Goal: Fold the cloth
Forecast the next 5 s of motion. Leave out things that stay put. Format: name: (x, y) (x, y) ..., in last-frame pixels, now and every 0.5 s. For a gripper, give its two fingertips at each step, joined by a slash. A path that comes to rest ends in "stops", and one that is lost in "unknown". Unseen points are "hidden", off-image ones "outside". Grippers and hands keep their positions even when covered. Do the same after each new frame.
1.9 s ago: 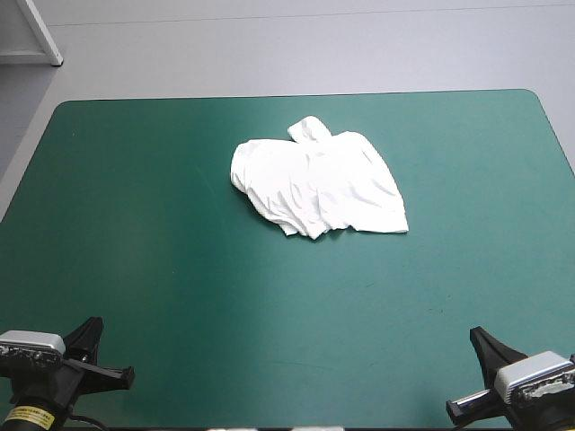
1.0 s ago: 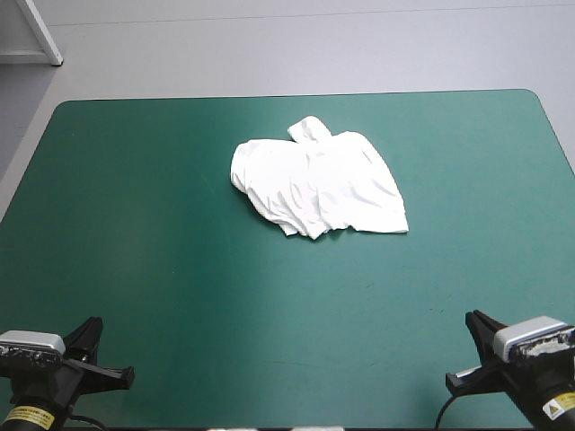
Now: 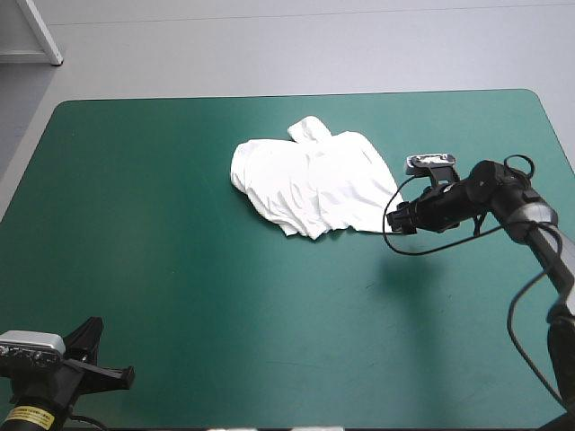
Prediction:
white T-shirt: (320, 182) (320, 182) (319, 182) (319, 182) (319, 181) (319, 182) (319, 183) (317, 182) (306, 173) (284, 159) (279, 208)
left gripper: (93, 318)/(99, 319) (93, 318)/(99, 319) (93, 317)/(99, 318) (116, 277)/(123, 279) (179, 197)/(184, 206) (213, 162)/(217, 175) (231, 159)/(236, 172) (239, 168)/(241, 175) (214, 138)/(216, 143) (166, 77)/(169, 83) outside
right gripper: (400, 228)/(402, 209) (390, 227)/(392, 213) (385, 224)/(386, 217) (385, 215)/(386, 210) (385, 213)/(386, 209) (387, 215)/(388, 211) (389, 216)/(390, 212) (390, 208)/(391, 203) (403, 156)/(404, 151) (438, 77)/(440, 70) outside

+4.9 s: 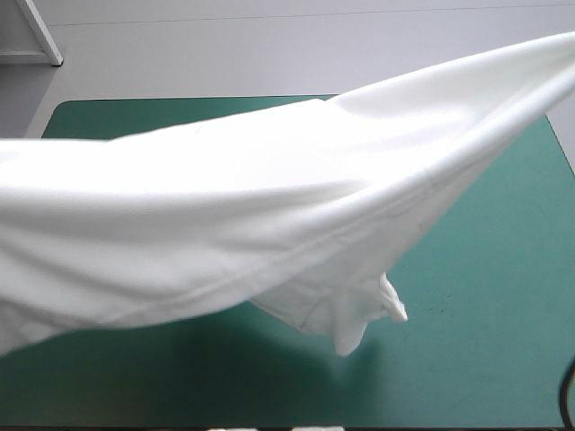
white T-shirt: (274, 198) (297, 243) (308, 262) (312, 264) stops
left gripper: outside (68, 79)/(78, 87) (113, 96)/(121, 103) (186, 123)/(191, 128) (213, 126)/(211, 138) (176, 141)/(163, 166) (147, 212)/(136, 235) (150, 237)/(146, 255) (163, 234)/(160, 246) (167, 235)/(166, 241) (171, 234)/(171, 238)
right gripper: outside (562, 46)/(567, 35) (526, 64)/(530, 55) (467, 95)/(469, 89) (438, 111)/(434, 100) (441, 128)/(433, 104) (432, 164)/(427, 133) (427, 176)/(421, 145) (417, 217)/(409, 188) (400, 312)/(385, 287) (401, 377)/(381, 356)

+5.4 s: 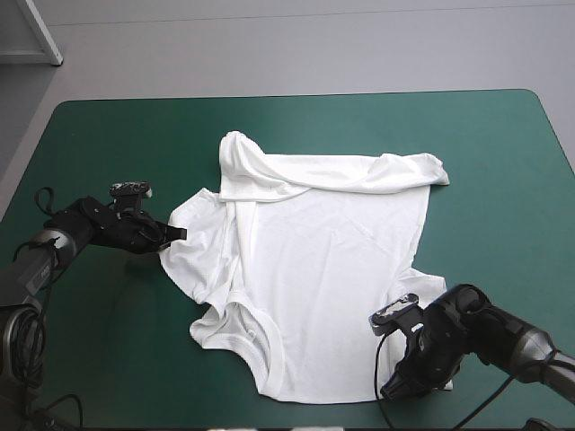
white T-shirt: (314, 268) (314, 267) (304, 255) (295, 219) (306, 203) (301, 251) (291, 256) (297, 239) (307, 241) (314, 242) (314, 242)
left gripper: (171, 234)/(171, 239) (171, 234)/(171, 239) (166, 221)/(167, 225) (136, 159)/(139, 165) (103, 98)/(107, 105) outside (99, 25)/(101, 31) (121, 47)/(122, 57) (159, 84)/(157, 100) (177, 142)/(172, 163) (165, 230)/(156, 254)
right gripper: (413, 387)/(395, 377) (405, 380)/(396, 374) (398, 326)/(396, 321) (423, 197)/(427, 191) (467, 119)/(473, 113) outside (418, 39)/(422, 33) (422, 50)/(423, 42) (430, 71)/(425, 57) (435, 113)/(429, 94) (438, 187)/(437, 166)

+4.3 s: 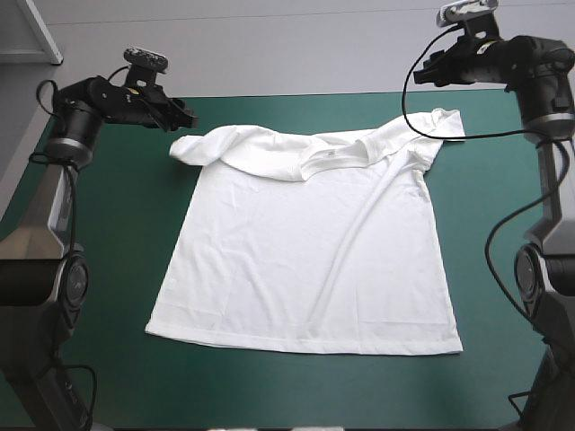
white T-shirt: (314, 242) (314, 242) (314, 242) (314, 242) (314, 242) (314, 242) (314, 242) (314, 242) (309, 200) (305, 151) (302, 129)
left gripper: (182, 107)/(179, 127) (170, 195)/(162, 217) (158, 283)/(146, 308) (162, 312)/(155, 334) (166, 314)/(158, 332) (165, 319)/(163, 324) (171, 317)/(170, 322) (172, 316)/(171, 321) (123, 221)/(126, 225) (66, 109)/(72, 113) (22, 24)/(31, 28)
right gripper: (434, 83)/(426, 66) (437, 157)/(434, 137) (440, 232)/(441, 209) (438, 247)/(440, 223) (439, 249)/(441, 225) (457, 291)/(458, 265) (452, 339)/(449, 310) (445, 344)/(443, 324) outside outside outside

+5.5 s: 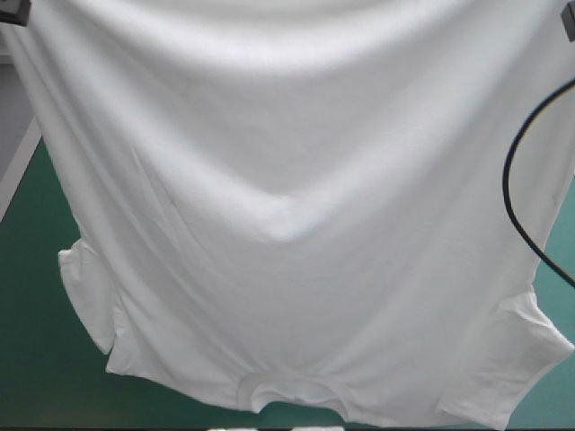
white T-shirt: (307, 193) (302, 118) (285, 73) (281, 80) (288, 142) (291, 191) (297, 224) (300, 238) stops
left gripper: outside outside outside (120, 56)/(122, 61) (133, 155)/(135, 159) (129, 237)/(130, 242) (125, 303)/(126, 309) (127, 318)/(130, 326) (135, 268)/(140, 284) (148, 221)/(154, 241) (175, 189)/(175, 208)
right gripper: outside outside outside (432, 45)/(434, 40) (430, 145)/(431, 140) (441, 262)/(442, 256) (455, 326)/(456, 321) (459, 323)/(463, 314) (449, 283)/(460, 266) (441, 249)/(457, 227) (437, 233)/(454, 214)

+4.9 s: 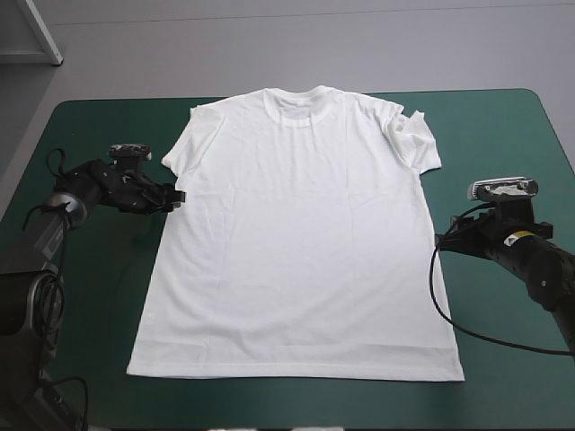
white T-shirt: (300, 242) (300, 242) (300, 242) (300, 242) (300, 242) (300, 244) (300, 206) (300, 161) (298, 146) (294, 128) (289, 117)
left gripper: (171, 189)/(172, 208) (187, 191)/(184, 205) (189, 197)/(189, 201) (189, 197)/(189, 201) (189, 197)/(189, 201) (188, 200)/(188, 204) (169, 145)/(170, 150) (141, 73)/(143, 79) (128, 40)/(130, 46) (152, 49)/(154, 54) (161, 67)/(162, 72)
right gripper: (437, 236)/(454, 217) (438, 226)/(455, 206) (433, 229)/(452, 212) (424, 217)/(429, 199) (411, 211)/(410, 196) (407, 208)/(406, 201) (420, 145)/(422, 140) (443, 69)/(446, 64) (456, 40)/(460, 34) (425, 49)/(427, 43) (410, 68)/(411, 63)

